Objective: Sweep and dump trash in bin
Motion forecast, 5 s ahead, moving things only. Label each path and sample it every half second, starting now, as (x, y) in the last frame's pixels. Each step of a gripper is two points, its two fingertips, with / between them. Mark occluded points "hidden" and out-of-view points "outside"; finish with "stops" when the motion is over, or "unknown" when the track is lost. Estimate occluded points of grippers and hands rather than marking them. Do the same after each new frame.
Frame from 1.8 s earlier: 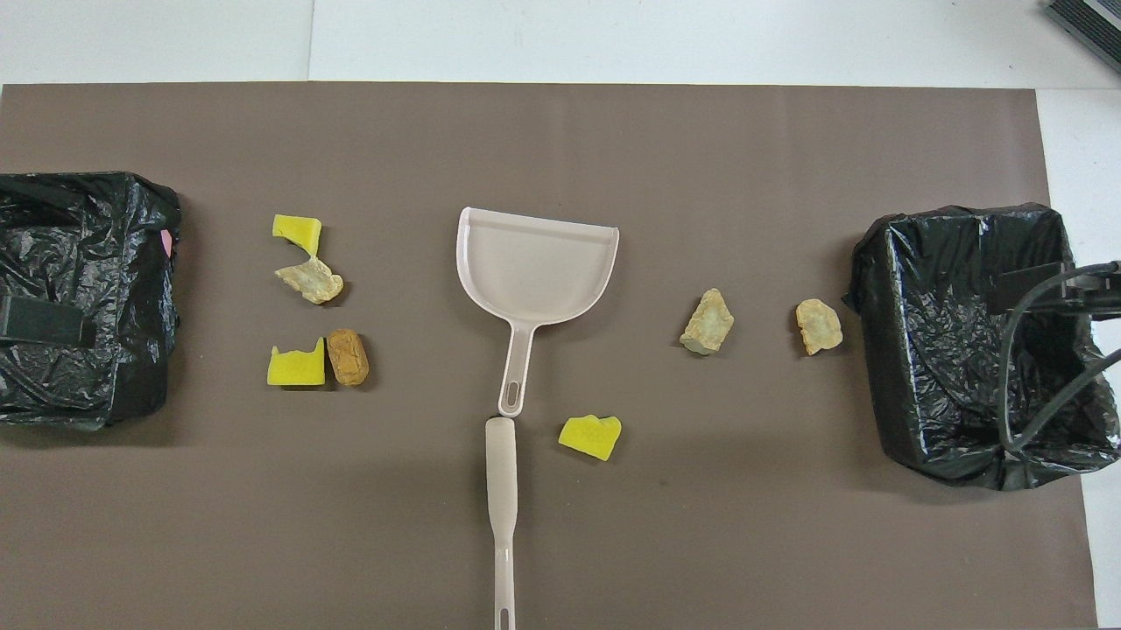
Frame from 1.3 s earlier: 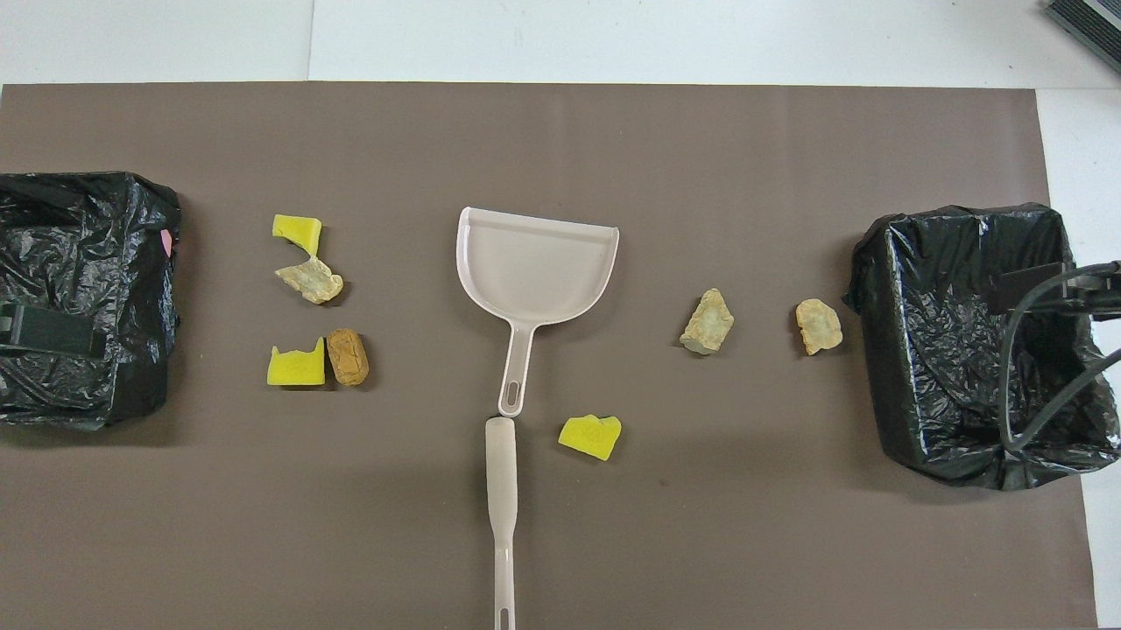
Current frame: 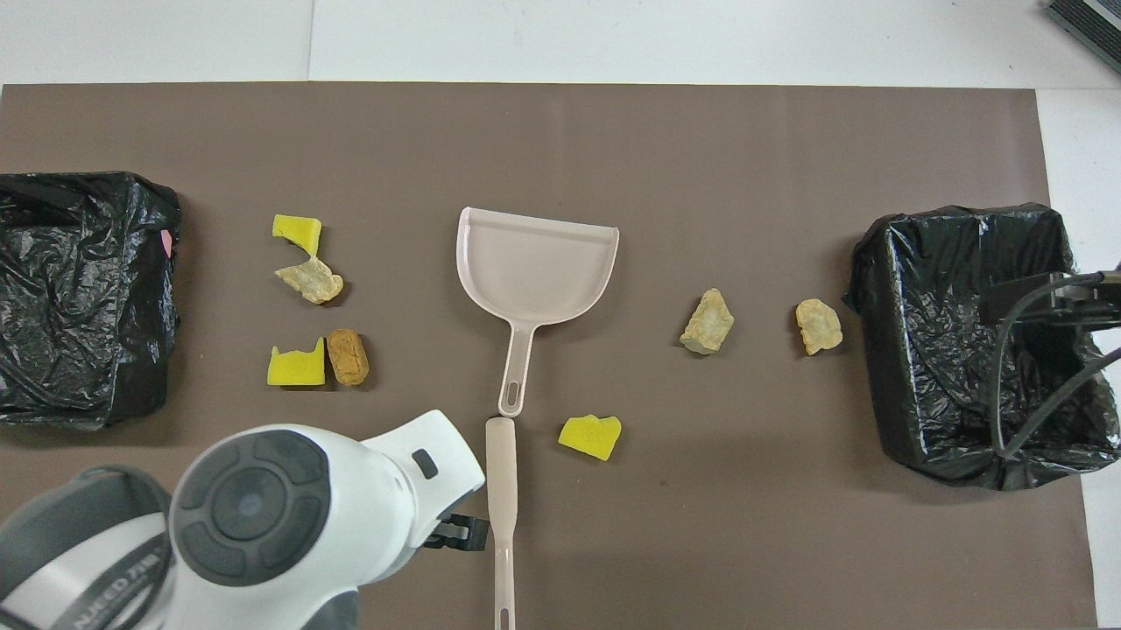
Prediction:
beige hand brush: (503, 516) (503, 516) (503, 516) (503, 516) (503, 517) (470, 518) (381, 478) (271, 418) (181, 372) stops
robot's left gripper: (461, 530)/(377, 515) (538, 578)/(469, 565) (537, 564)/(470, 553) (533, 564)/(467, 555) (513, 560)/(489, 557) (489, 560)/(470, 559) (383, 561)/(360, 559) (292, 454)/(269, 455) (182, 420)/(160, 421) (188, 422)/(166, 423) (192, 423)/(170, 423)
robot's right gripper: (1083, 318)/(987, 313) (1062, 328)/(969, 324) (1061, 327)/(969, 322) (1055, 331)/(963, 326) (1055, 331)/(963, 327) (1045, 331)/(954, 328) (865, 305)/(784, 295) (686, 313)/(616, 298) (569, 364)/(504, 348) (556, 364)/(497, 351) (546, 366)/(515, 362)

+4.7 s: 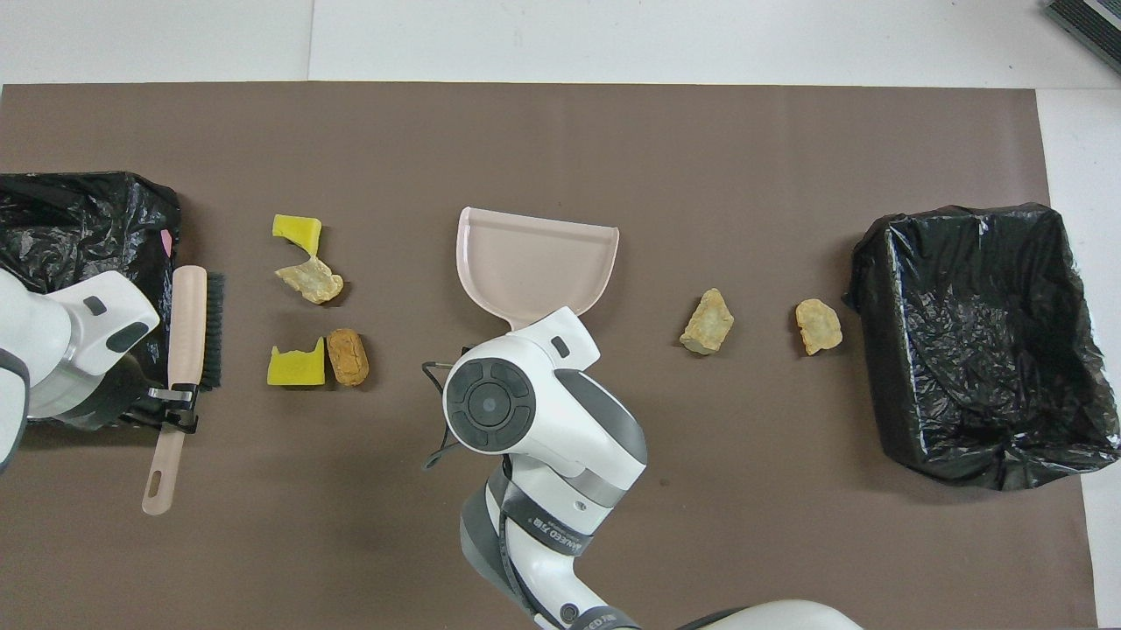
beige dustpan: (534, 280) (548, 283) (529, 280) (540, 311) (549, 330) (543, 332) (534, 332) stops
beige hand brush: (182, 376) (186, 376) (187, 381) (187, 386) (187, 390) (199, 398) (235, 407) (321, 421) (425, 425) (375, 383) (288, 326)
notched yellow sponge scrap: (296, 366) (296, 366) (296, 366) (296, 366) (296, 366) (296, 366) (296, 366) (360, 362) (454, 352) (493, 337) (515, 327)
brown oval nugget: (349, 357) (349, 357) (349, 357) (349, 357) (349, 357) (349, 357) (349, 357) (393, 338) (431, 316) stops
robot's left gripper: (188, 422)/(166, 423) (192, 423)/(170, 423) (192, 427)/(171, 428) (193, 431)/(171, 432) (191, 434)/(170, 435) (202, 437)/(181, 441) (246, 443)/(226, 447) (327, 455)/(308, 458) (443, 461)/(424, 465) (450, 443)/(429, 447) (273, 363)/(251, 363)
robot's right gripper: (556, 364)/(501, 354) (547, 369)/(523, 367) (555, 364)/(533, 368) (612, 361)/(593, 377) (643, 347)/(635, 370) (628, 308)/(629, 330) stops

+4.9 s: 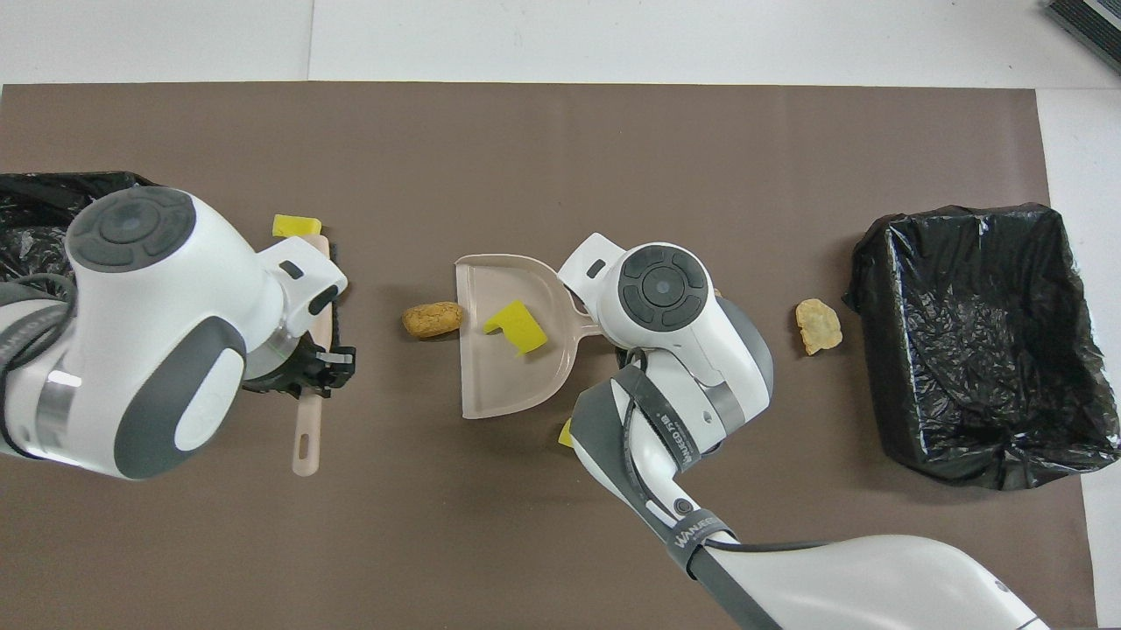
beige dustpan: (529, 333) (519, 333) (514, 333) (510, 334) (505, 332) (504, 329) (503, 323) (550, 297) (672, 268) (845, 270) (1009, 301)
beige hand brush: (315, 345) (202, 265) (269, 303) (337, 342) (397, 373) (409, 383) (379, 381) (374, 417) (434, 479) (512, 514) (518, 519)
small yellow sponge scrap: (298, 231) (298, 231) (345, 249) (392, 267) (446, 284) (462, 291) (460, 290) (504, 264) (614, 235) (773, 242) (929, 276)
pale jagged food scrap: hidden (310, 280) (350, 290) (390, 301) hidden (452, 355) (454, 351) (498, 328) (614, 306) (787, 315) (954, 349)
notched yellow sponge scrap: (517, 327) (508, 326) (504, 327) (501, 329) (517, 329) (525, 323) (526, 315) (575, 290) (695, 261) (864, 258) (1023, 285)
brown oval nugget: (433, 319) (429, 317) (428, 318) (427, 320) (465, 331) (487, 330) (493, 323) (538, 299) (653, 272) (820, 273) (981, 303)
robot's left gripper: (324, 387)/(302, 388) (199, 309)/(178, 305) (251, 338)/(232, 334) (337, 382)/(317, 379) (405, 413)/(386, 411) (424, 428)/(403, 425) (391, 418)/(370, 417) (349, 464)/(325, 463) (447, 521)/(424, 522) (537, 559)/(517, 560) (528, 560)/(508, 561)
robot's right gripper: (619, 309)/(621, 331) (611, 320)/(610, 343) (606, 327)/(605, 349) (606, 326)/(604, 348) (604, 326)/(601, 348) (602, 326)/(599, 348) (599, 324)/(596, 346) (648, 300)/(643, 323) (776, 269)/(772, 295) (982, 256)/(982, 284) outside

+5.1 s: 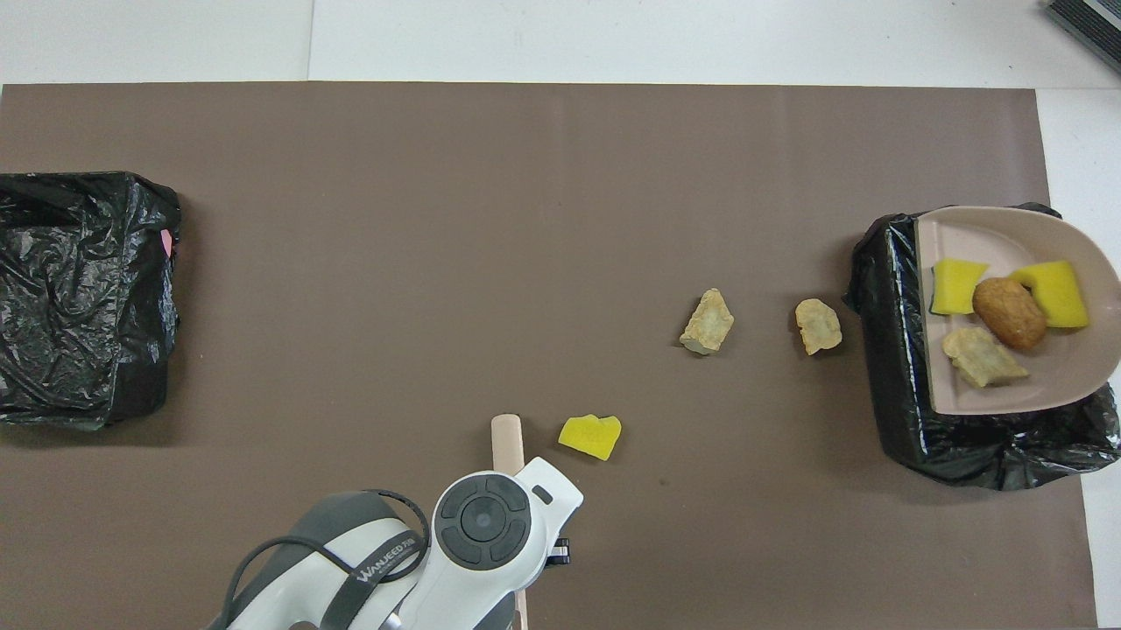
beige dustpan: (1039, 310) (1117, 338) (1110, 333) (1098, 338) (1101, 358) (1110, 354) (1116, 341) (1110, 328) (1057, 314) (945, 280) (786, 253)
small yellow sponge scrap: (956, 285) (1049, 313) (1037, 309) (1000, 314) (979, 332) (1001, 343) (1016, 345) (1016, 343) hidden (1018, 343) hidden
pale jagged food scrap: (983, 357) (1077, 383) (1065, 379) (1037, 381) (954, 374) (928, 379) (928, 385) (928, 385) (928, 385) (928, 385) hidden
notched yellow sponge scrap: (1051, 292) hidden (1119, 311) (1097, 314) (1069, 330) (1068, 324) (1062, 314) (1047, 313) hidden (1012, 308) hidden
brown oval nugget: (1009, 311) (1101, 338) (1091, 333) (1055, 336) (984, 364) (963, 372) (962, 371) (962, 371) hidden (962, 371) hidden
robot's left gripper: (525, 559)/(506, 561) (527, 550)/(508, 552) (526, 549)/(507, 549) (527, 547)/(508, 548) (545, 540)/(491, 545) (512, 473)/(442, 489) (413, 401)/(340, 416) (294, 376)/(222, 374) (176, 351)/(100, 337) (113, 333)/(27, 314) (43, 346)/outside
robot's right gripper: outside outside outside outside outside outside outside outside outside (1085, 336)/(1065, 360) (870, 349)/(843, 361)

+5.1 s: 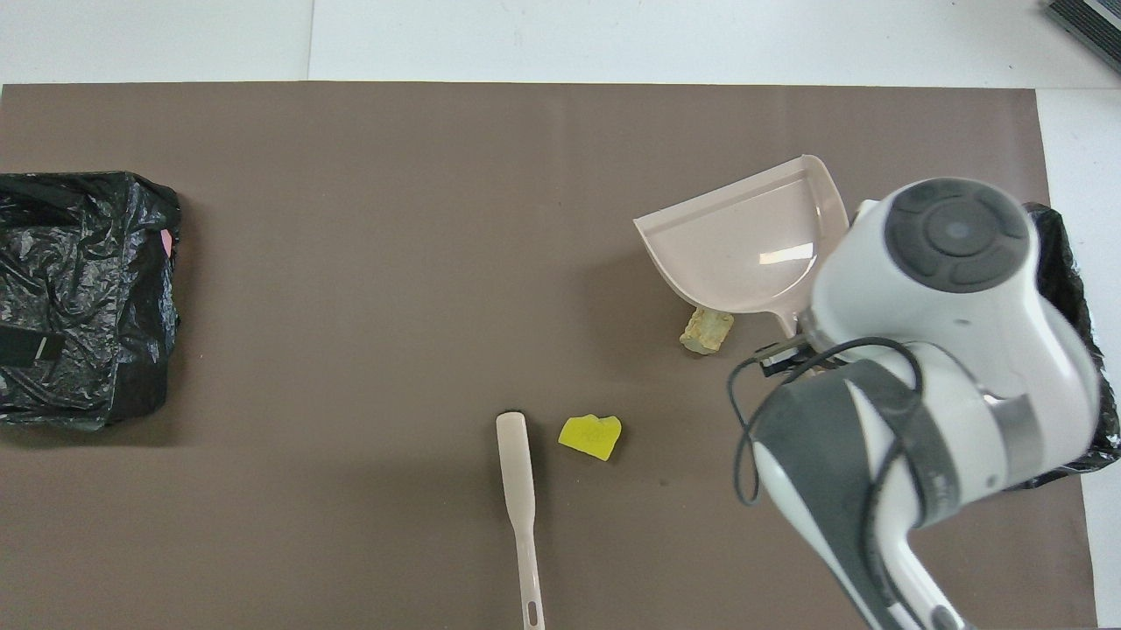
beige dustpan: (753, 248) (637, 224) (549, 214) (517, 226) stops
beige hand brush: (520, 511) (520, 511) (520, 511) (520, 511) (520, 511) (520, 511) (520, 511) (520, 511) (535, 513) (586, 481) (702, 423)
heart-shaped yellow sponge scrap: (590, 436) hidden (590, 436) (590, 436) hidden (590, 436) (590, 436) (590, 436) (590, 436) (609, 421) (608, 415)
robot's left gripper: (47, 346)/outside (68, 355)/outside (88, 347)/outside (96, 342)/outside (96, 338)/outside (95, 337)/outside (107, 342)/(2, 334) (108, 340)/(4, 331) (112, 341)/(8, 332) (127, 331)/(24, 320) (347, 289)/(259, 287)
robot's right gripper: (828, 349)/(802, 359) (670, 313)/(646, 317) (548, 305)/(526, 305) (541, 301)/(493, 296) (569, 347)/(499, 341) (551, 464)/(479, 460) (556, 558)/(486, 554) (553, 578)/(510, 575) (542, 577)/(523, 576) (584, 557)/(563, 553) (703, 485)/(682, 480)

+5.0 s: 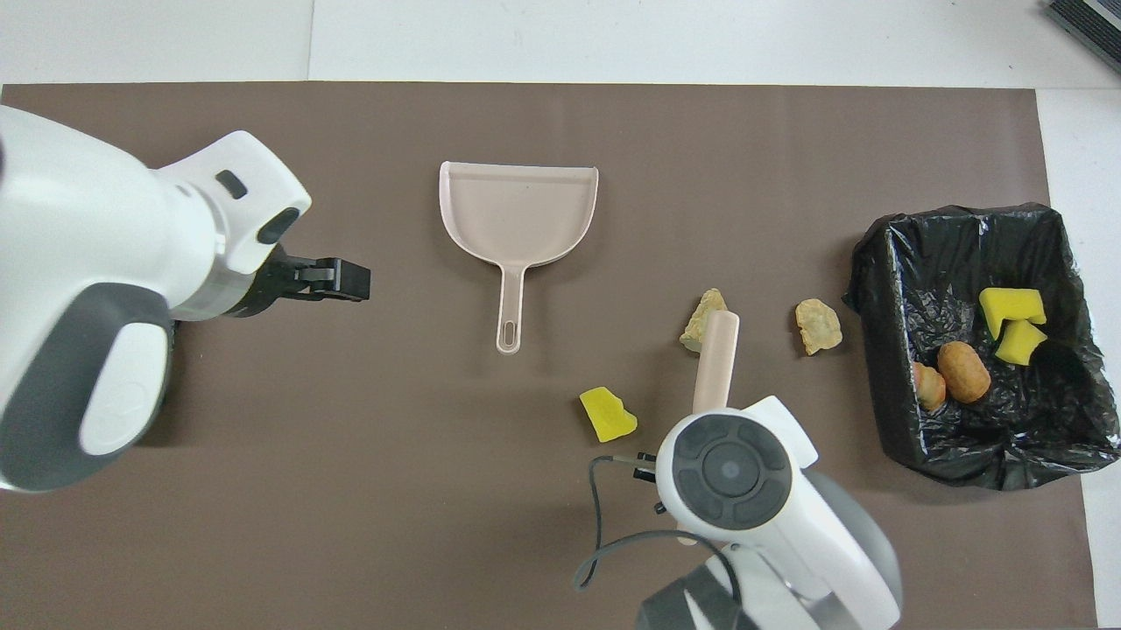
beige dustpan: (517, 226) (517, 226) (517, 226) (517, 226) (526, 227) (526, 219) (480, 212) (389, 254) (404, 357) (446, 379) (465, 375)
beige hand brush: (708, 420) (842, 368) (845, 367) (810, 375) (726, 385) (682, 378) (710, 376) (738, 385) (700, 410) (662, 416) (580, 413)
heart-shaped yellow sponge scrap: (608, 415) (608, 415) (608, 415) (608, 415) (608, 415) (608, 415) (608, 415) (608, 415) (608, 415) (608, 415) (554, 410)
pale angular food chunk: (708, 324) (708, 324) (708, 324) (708, 324) (653, 331) (615, 338) (609, 340) (609, 340) (609, 340) (594, 340) (520, 331)
small tan food chunk: (818, 326) (818, 326) (804, 326) (771, 326) (688, 336) (648, 338) (663, 336) (664, 336) (652, 338) (625, 339) (548, 335)
robot's left gripper: (358, 287)/(271, 286) (490, 272)/(417, 277) (532, 301)/(466, 301) (543, 322)/(479, 316) (521, 322)/(498, 319) (519, 317)/(497, 314) (438, 308)/(416, 297) (267, 320)/(253, 297) (274, 397)/(269, 372) (328, 421)/(323, 398) (353, 423)/(347, 400)
robot's right gripper: (710, 482)/(689, 476) (857, 424)/(834, 423) (882, 423)/(861, 423) (838, 427)/(819, 429) (744, 443)/(725, 444) (700, 441)/(681, 445) (739, 444)/(719, 447) (766, 444)/(747, 447) (724, 466)/(706, 469) (676, 472)/(658, 474) (591, 469)/(573, 471)

